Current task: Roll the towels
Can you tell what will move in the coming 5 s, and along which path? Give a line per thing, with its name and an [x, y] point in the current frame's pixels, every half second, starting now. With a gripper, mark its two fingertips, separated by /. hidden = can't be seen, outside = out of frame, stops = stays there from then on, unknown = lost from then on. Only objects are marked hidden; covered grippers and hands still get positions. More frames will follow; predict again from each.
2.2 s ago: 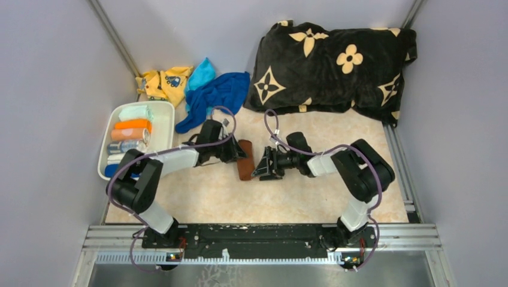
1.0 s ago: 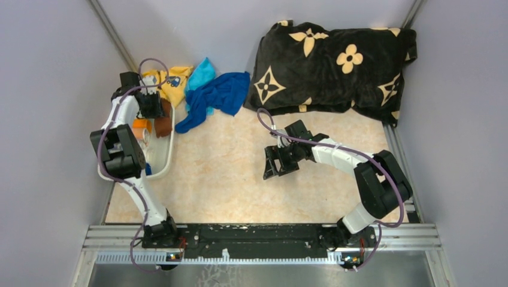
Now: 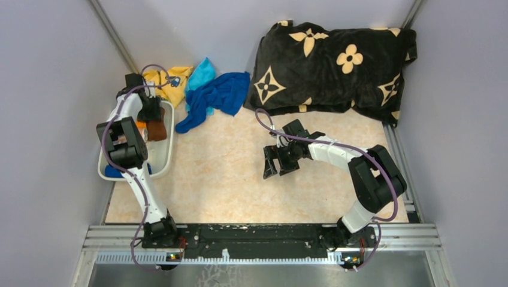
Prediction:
dark blue towel: [214, 98] [214, 98] [214, 98] [215, 98] [233, 128] [252, 161] [253, 164] [254, 165] [259, 155] [265, 143] [257, 113]
robot's left gripper: [148, 122]/[160, 121] [141, 113]/[158, 111] [181, 98]/[197, 99] [194, 105]/[195, 105] [246, 131]/[247, 132] [244, 166]/[257, 176] [206, 158]/[220, 157] [205, 153]/[213, 154] [207, 150]/[207, 150] [206, 131]/[206, 131] [201, 77]/[201, 77]
robot's right gripper: [264, 177]/[279, 174] [266, 177]/[282, 172] [268, 171]/[285, 165] [270, 170]/[287, 165] [278, 158]/[298, 152] [276, 152]/[296, 145] [267, 161]/[283, 153] [272, 172]/[288, 164] [273, 193]/[287, 186] [292, 179]/[292, 179] [318, 101]/[318, 101]

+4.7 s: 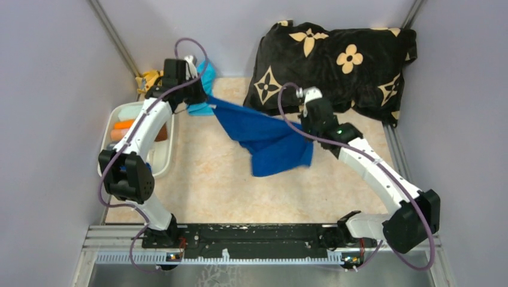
dark blue towel: [268, 137] [256, 109] [269, 140] [270, 140] [270, 140] [270, 140] [271, 144] [272, 151] [274, 154] [276, 151] [275, 128]
robot's left gripper: [207, 98]/[207, 98] [197, 106]/[197, 106] [197, 154]/[197, 154] [196, 152]/[196, 152] [196, 151]/[196, 151] [196, 151]/[196, 151] [191, 137]/[191, 137] [168, 120]/[168, 120] [190, 131]/[190, 131] [212, 116]/[212, 116] [205, 105]/[205, 105]
robot's right gripper: [307, 130]/[308, 129] [306, 133]/[311, 130] [305, 157]/[318, 157] [327, 169]/[335, 174] [329, 169]/[335, 173] [333, 169]/[334, 170] [348, 153]/[349, 154] [384, 135]/[385, 136] [361, 140]/[361, 140] [350, 122]/[351, 122] [348, 111]/[348, 111]

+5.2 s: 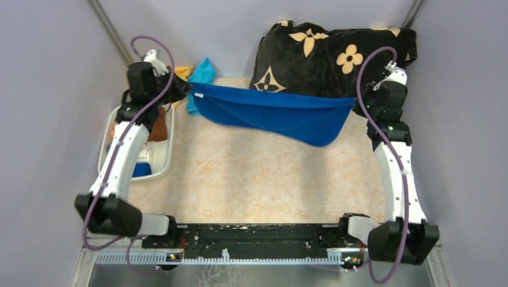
dark blue towel: [274, 113] [258, 135] [265, 141] [272, 146] [274, 150] [273, 155] [272, 158] [273, 160] stops
robot's left gripper: [191, 85]/[191, 85] [162, 112]/[162, 112] [204, 129]/[204, 129] [211, 117]/[211, 117] [210, 123]/[210, 123] [208, 143]/[208, 143] [203, 154]/[203, 154] [204, 162]/[204, 162] [202, 163]/[202, 163] [199, 174]/[202, 171] [199, 151]/[209, 147]
robot's right gripper: [357, 99]/[358, 100] [363, 116]/[363, 116] [342, 119]/[343, 119] [343, 117]/[344, 117] [347, 128]/[348, 129] [352, 155]/[352, 155] [354, 170]/[355, 171] [352, 179]/[353, 179] [352, 179]/[352, 179] [350, 176]/[355, 181] [348, 144]/[356, 150]

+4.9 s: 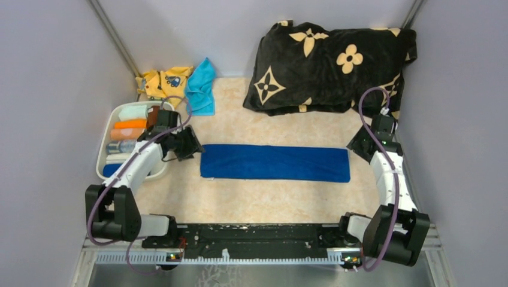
robot's left gripper: [195, 156]/[205, 151] [218, 151]/[221, 150] [213, 146]/[219, 144] [220, 147]/[230, 145] [214, 169]/[219, 168] [221, 159]/[230, 158] [260, 158]/[264, 160] [258, 173]/[261, 175] [253, 163]/[259, 166] [226, 169]/[232, 169] [216, 167]/[226, 166]
robot's right gripper: [350, 147]/[359, 153] [335, 146]/[339, 148] [336, 134]/[340, 137] [331, 137]/[336, 140] [334, 160]/[339, 164] [315, 144]/[321, 146] [278, 137]/[282, 138] [274, 136]/[277, 137] [278, 137]/[283, 138] [296, 159]/[301, 160] [310, 156]/[317, 158]

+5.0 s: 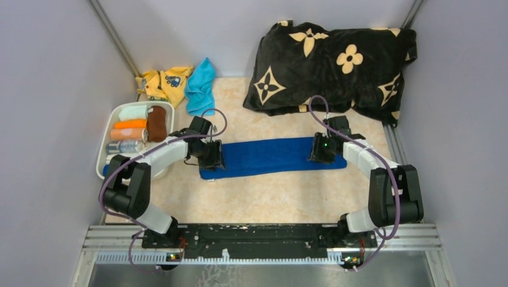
dark blue towel: [273, 156] [273, 156] [272, 156] [271, 156] [271, 156] [279, 156] [305, 154] [294, 155] [283, 155] [277, 156] [273, 156]
robot's left gripper: [216, 170]/[225, 168] [214, 165]/[224, 163] [212, 164]/[223, 161] [203, 146]/[218, 144] [199, 150]/[213, 148] [199, 150]/[214, 147] [209, 152]/[222, 149] [221, 156]/[231, 151] [232, 157]/[239, 153] [236, 158]/[238, 157] [238, 158]/[238, 157]
robot's right gripper: [309, 159]/[316, 161] [326, 139]/[332, 142] [332, 135]/[339, 139] [342, 144]/[350, 147] [336, 151]/[344, 153] [342, 151]/[343, 151] [374, 142]/[375, 142] [310, 140]/[311, 140] [275, 146]/[275, 146] [253, 153]/[253, 153] [246, 154]/[246, 155]

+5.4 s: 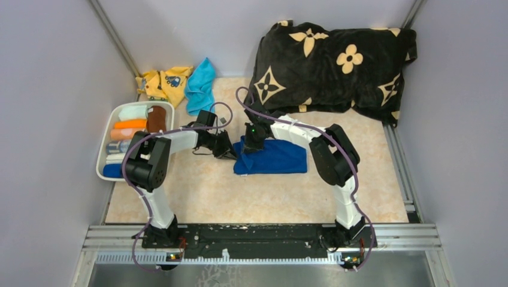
dark blue towel: [271, 156] [270, 157] [269, 157] [264, 158] [257, 160] [256, 160] [256, 160] [254, 161] [251, 162] [252, 162] [256, 162]
robot's left gripper: [238, 158]/[239, 158] [234, 158]/[237, 157] [220, 150]/[232, 147] [248, 158]/[252, 158] [222, 165]/[231, 162] [233, 147]/[237, 145] [218, 150]/[224, 146] [228, 166]/[232, 165] [215, 170]/[222, 166] [211, 171]/[220, 166] [223, 152]/[226, 150]
robot's right gripper: [242, 153]/[243, 153] [235, 155]/[242, 156] [272, 144]/[279, 146] [289, 158]/[296, 160] [293, 154]/[300, 156] [281, 145]/[286, 148] [283, 148]/[288, 151] [276, 173]/[281, 175] [282, 168]/[288, 168] [279, 142]/[286, 142] [282, 182]/[286, 181]

